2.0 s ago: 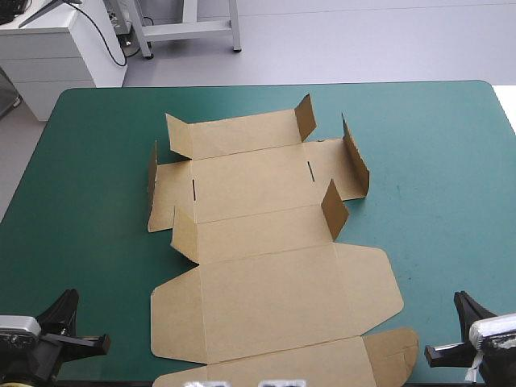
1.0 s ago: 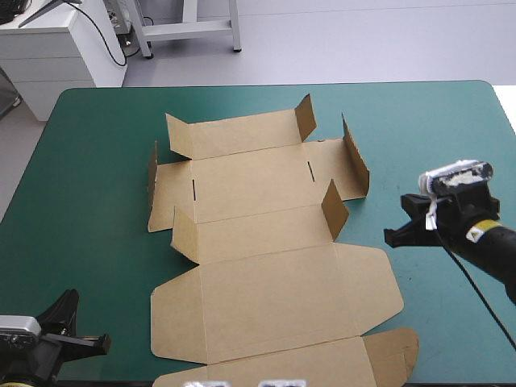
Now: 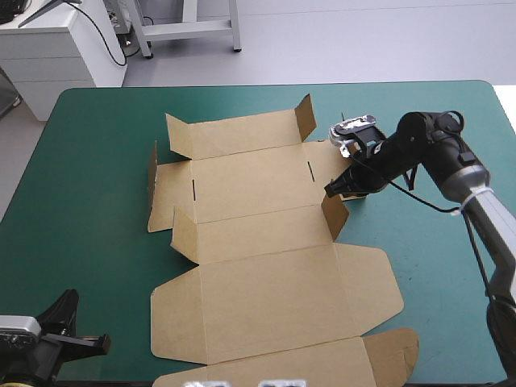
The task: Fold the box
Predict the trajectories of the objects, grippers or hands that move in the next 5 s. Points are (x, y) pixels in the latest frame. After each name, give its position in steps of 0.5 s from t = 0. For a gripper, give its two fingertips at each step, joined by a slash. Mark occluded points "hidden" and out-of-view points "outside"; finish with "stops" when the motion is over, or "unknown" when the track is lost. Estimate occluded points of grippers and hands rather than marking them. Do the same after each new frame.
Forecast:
brown cardboard box: (272, 256) (272, 256) (272, 256) (274, 257) (276, 255) (277, 250) (278, 244) stops
left gripper: (69, 291)/(75, 291) (69, 291)/(75, 291) (69, 291)/(75, 291) (69, 291)/(75, 291) (69, 291)/(75, 291) (69, 291)/(75, 291) (69, 291)/(75, 291) (69, 291)/(75, 291) (67, 290)/(74, 290) (64, 275)/(71, 275) (69, 242)/(75, 244)
right gripper: (341, 193)/(355, 191) (336, 200)/(360, 195) (325, 209)/(355, 203) (328, 213)/(345, 209) (325, 205)/(329, 203) (310, 188)/(312, 184) (294, 172)/(295, 166) (285, 167)/(290, 153) (291, 161)/(307, 138) (321, 128)/(345, 118) (347, 147)/(369, 148)

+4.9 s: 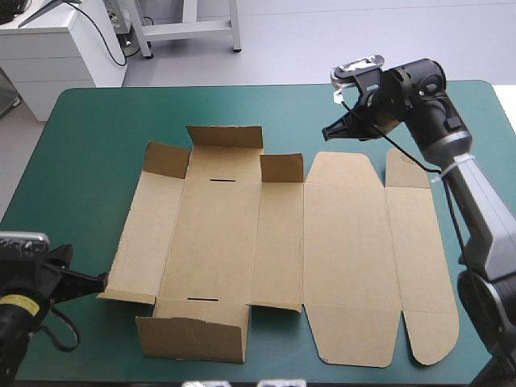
brown cardboard box: (280, 247) (280, 247) (280, 247) (280, 247) (280, 247) (280, 247) (280, 246) (271, 245) (275, 236) (267, 224) (265, 226)
left gripper: (64, 246)/(70, 246) (82, 233)/(87, 240) (100, 220)/(105, 234) (115, 210)/(120, 230) (119, 213)/(127, 229) (131, 225)/(139, 234) (155, 230)/(160, 232) (148, 224)/(151, 226) (171, 175)/(175, 179) (209, 142)/(212, 148) (242, 131)/(243, 137)
right gripper: (341, 135)/(364, 136) (361, 176)/(383, 176) (381, 218)/(402, 215) (398, 254)/(421, 250) (403, 266)/(432, 262) (404, 270)/(433, 266) (404, 271)/(433, 266) (404, 271)/(433, 266) (404, 271)/(433, 266) (404, 271)/(433, 266) (404, 264)/(433, 259)

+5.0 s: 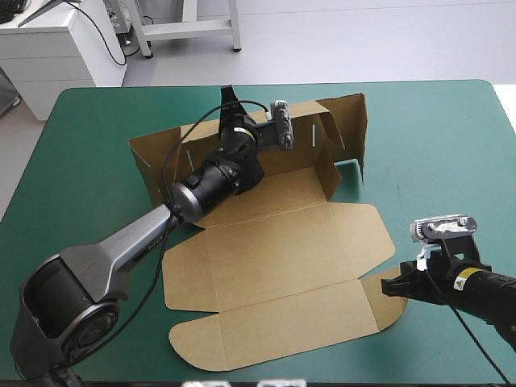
brown cardboard box: (264, 225) (274, 233) (271, 234) (271, 234) (271, 234) (272, 237) (278, 247) (281, 257) (278, 247) (280, 243) (284, 240)
left gripper: (241, 130)/(243, 136) (251, 144)/(251, 151) (246, 146)/(246, 152) (246, 146)/(246, 152) (247, 146)/(247, 153) (246, 147)/(246, 154) (257, 167)/(257, 173) (254, 186)/(254, 193) (247, 160)/(247, 166) (254, 152)/(254, 159) (262, 150)/(262, 156)
right gripper: (404, 264)/(433, 260) (407, 254)/(436, 250) (405, 182)/(431, 177) (388, 135)/(414, 133) (378, 108)/(404, 107) (398, 111)/(423, 110) (431, 105)/(456, 105) (434, 99)/(461, 100) (432, 98)/(459, 99) (427, 102)/(454, 102) (417, 107)/(444, 107)

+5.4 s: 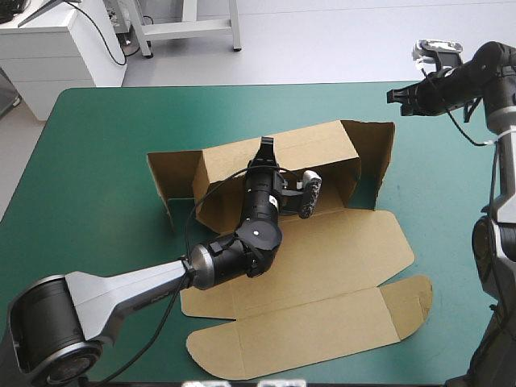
brown cardboard box: (286, 241) (288, 242) (290, 242) (294, 243) (298, 244) (297, 244) (295, 244) (293, 244) (290, 244) (288, 245) (286, 245)
right gripper: (403, 114)/(431, 112) (393, 122)/(416, 121) (383, 130)/(402, 130) (382, 139)/(391, 139) (387, 138)/(393, 139) (387, 138)/(393, 139) (388, 143)/(394, 144) (389, 147)/(394, 149) (385, 157)/(389, 158) (365, 183)/(367, 180) (354, 198)/(355, 193)

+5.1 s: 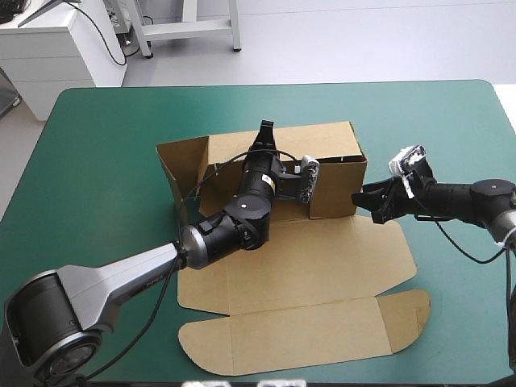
brown cardboard box: (285, 245) (286, 245) (285, 245) (284, 244) (283, 244) (303, 233) (317, 218) (317, 209) (316, 206) (315, 203) (309, 203)
left gripper: (266, 144)/(266, 151) (267, 144)/(267, 151) (266, 144)/(266, 151) (264, 144)/(264, 150) (263, 143)/(263, 150) (266, 139)/(266, 163) (285, 156)/(284, 187) (284, 182)/(283, 211) (230, 182)/(230, 206) (160, 173)/(163, 193) (110, 178)/(112, 188)
right gripper: (352, 200)/(354, 195) (348, 196)/(349, 192) (338, 194)/(340, 189) (334, 187)/(341, 182) (337, 179)/(346, 175) (350, 162)/(356, 160) (358, 146)/(364, 145) (361, 143)/(367, 141) stops

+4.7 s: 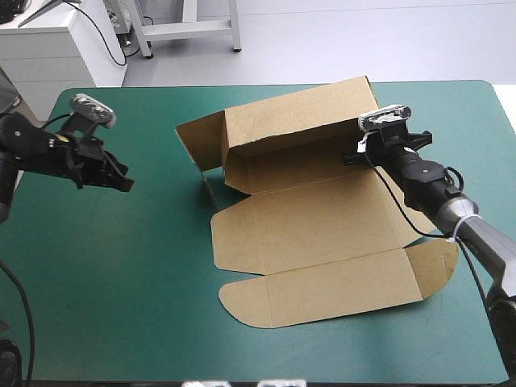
brown cardboard box: (314, 202) (304, 205) (299, 228) (295, 224) (308, 249) (309, 247) (307, 241) (304, 241) (304, 241) (305, 241) (311, 241)
left gripper: (127, 169)/(131, 186) (97, 184)/(97, 190) (97, 182)/(97, 188) (97, 182)/(97, 188) (104, 177)/(104, 183) (107, 175)/(107, 181) stops
right gripper: (364, 142)/(370, 140) (359, 142)/(364, 141) (344, 151)/(350, 150) (354, 149)/(359, 148) (367, 166)/(372, 165) (367, 170)/(373, 169) (365, 171)/(371, 170) (345, 161)/(378, 159) (342, 151)/(381, 151) (343, 171)/(377, 171) (361, 174)/(375, 172)

